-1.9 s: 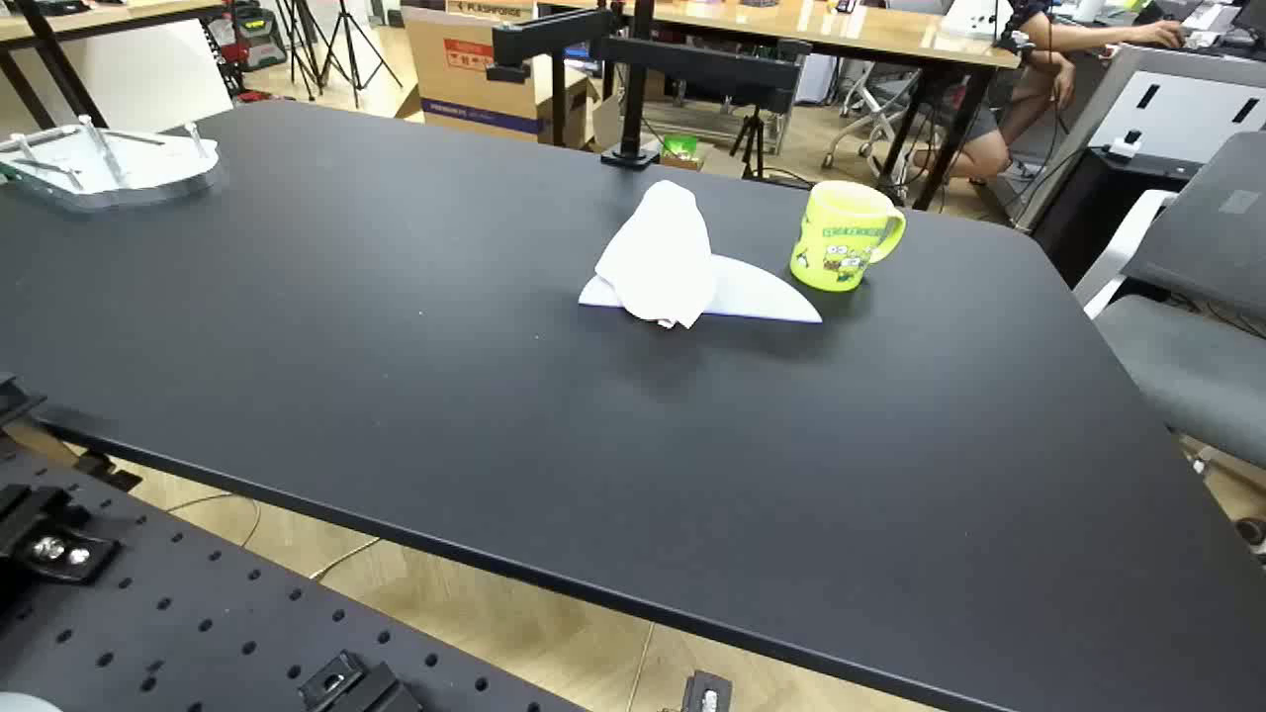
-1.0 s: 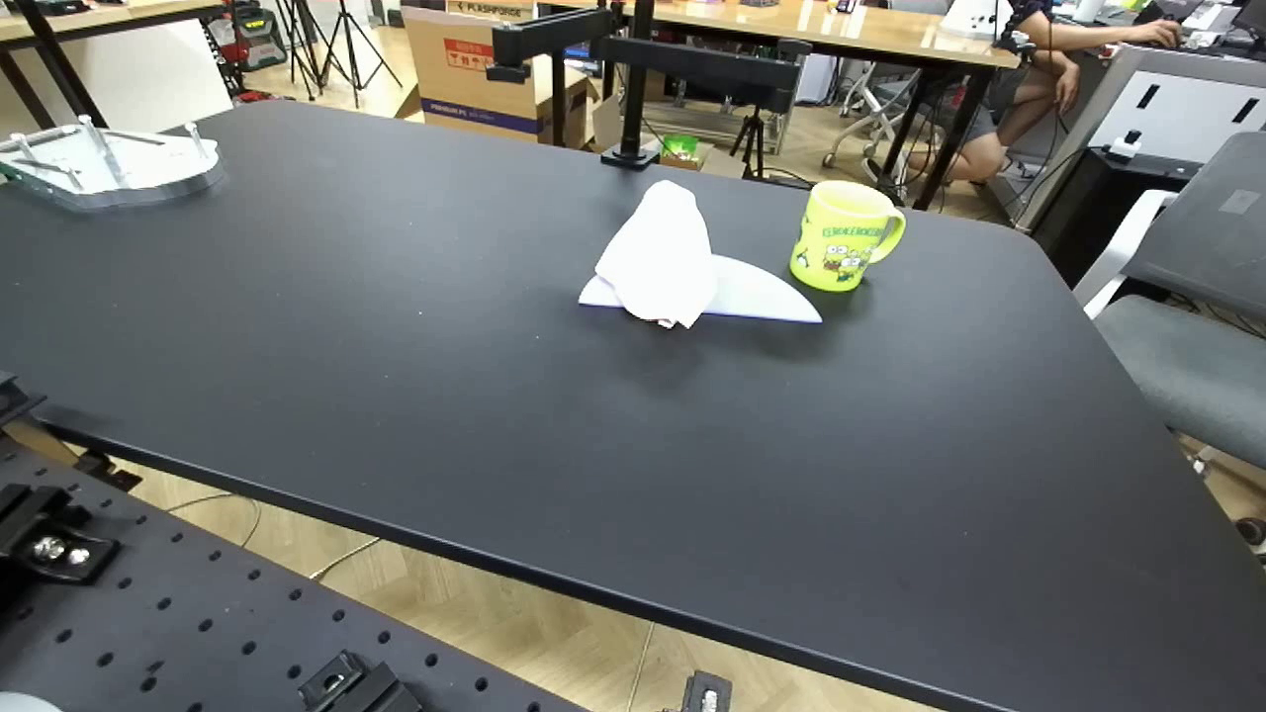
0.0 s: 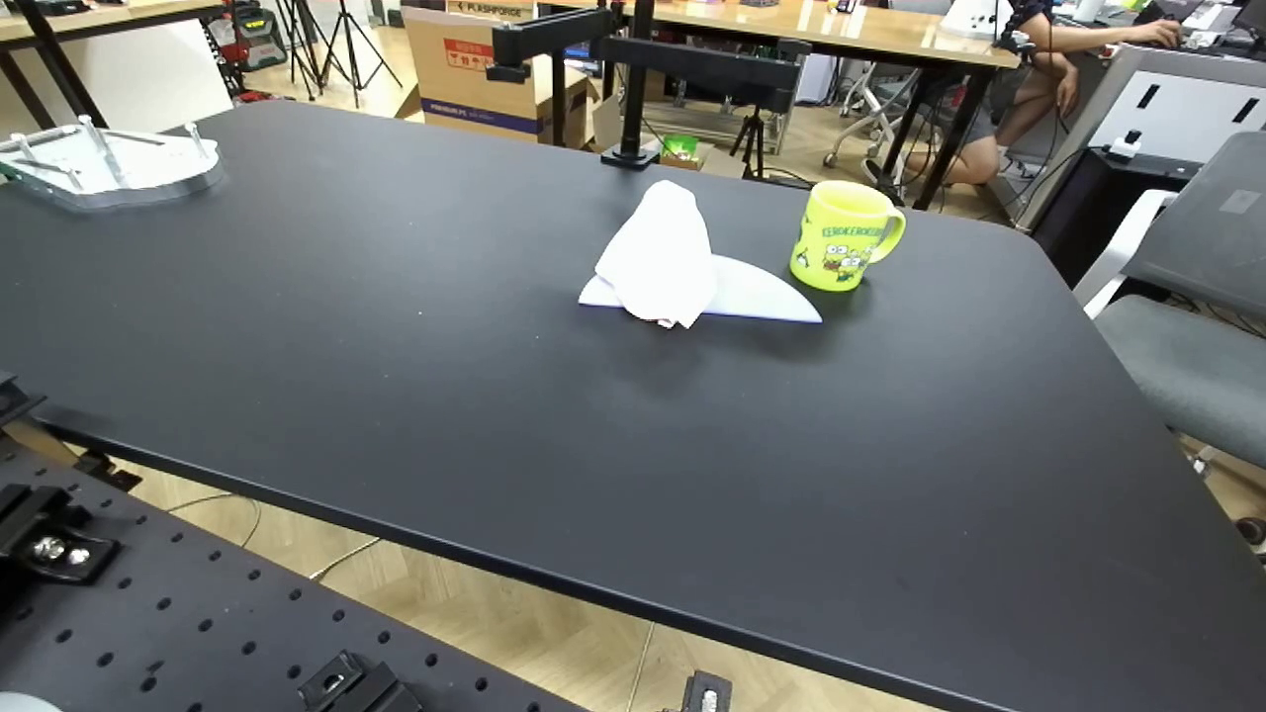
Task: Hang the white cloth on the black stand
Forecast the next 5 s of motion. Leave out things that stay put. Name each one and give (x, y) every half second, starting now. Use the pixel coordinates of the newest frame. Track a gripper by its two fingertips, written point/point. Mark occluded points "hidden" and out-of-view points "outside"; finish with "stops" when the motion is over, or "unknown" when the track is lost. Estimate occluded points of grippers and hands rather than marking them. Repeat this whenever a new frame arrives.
black two-finger gripper: outside outside outside outside outside (630, 166)/(737, 166) (623, 203)/(715, 196) (619, 237)/(693, 224) (649, 237)/(675, 234) (663, 217)/(696, 210) (658, 198)/(718, 181)

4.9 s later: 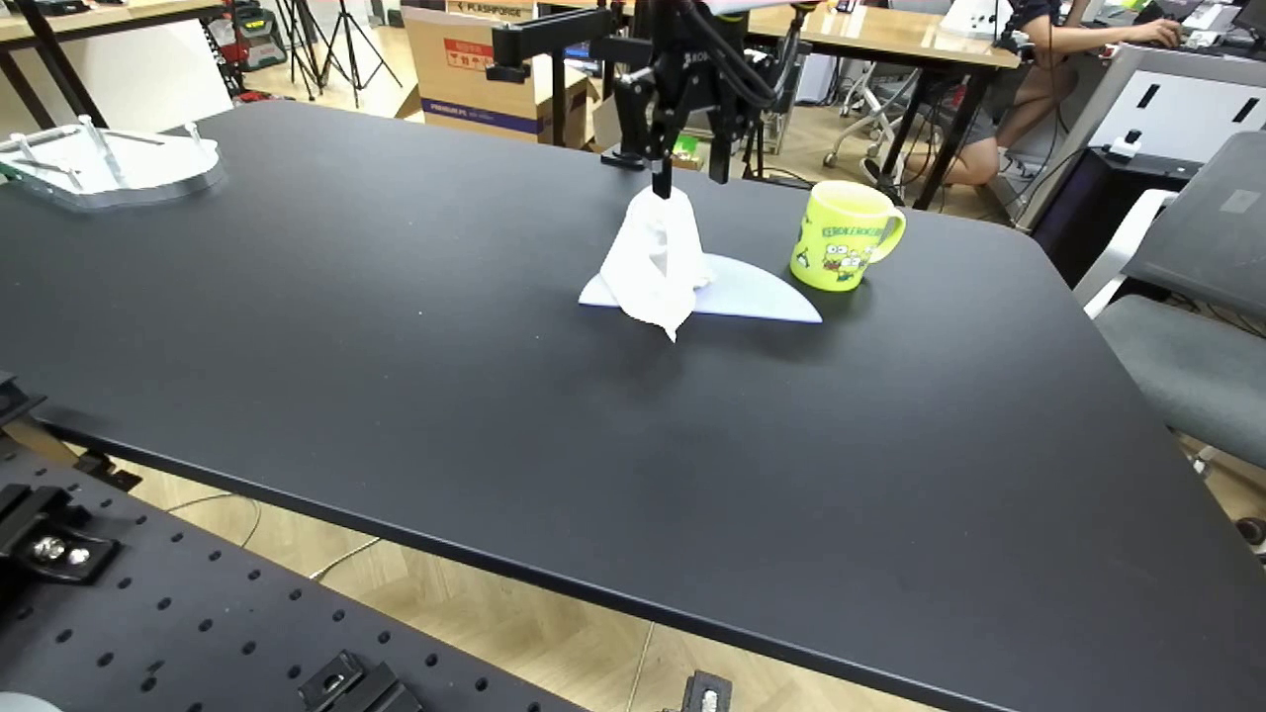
white cloth with green print: (657, 261) (657, 261) (657, 262) (657, 262) (652, 224) (609, 126) (563, 60) (530, 26) (531, 58) (532, 82) (529, 69)
black two-finger gripper: (661, 198)/(718, 182) (638, 202)/(718, 180) (629, 231)/(691, 211) (638, 237)/(664, 225) (633, 179)/(642, 171) (573, 56)/(585, 48) outside outside outside outside outside

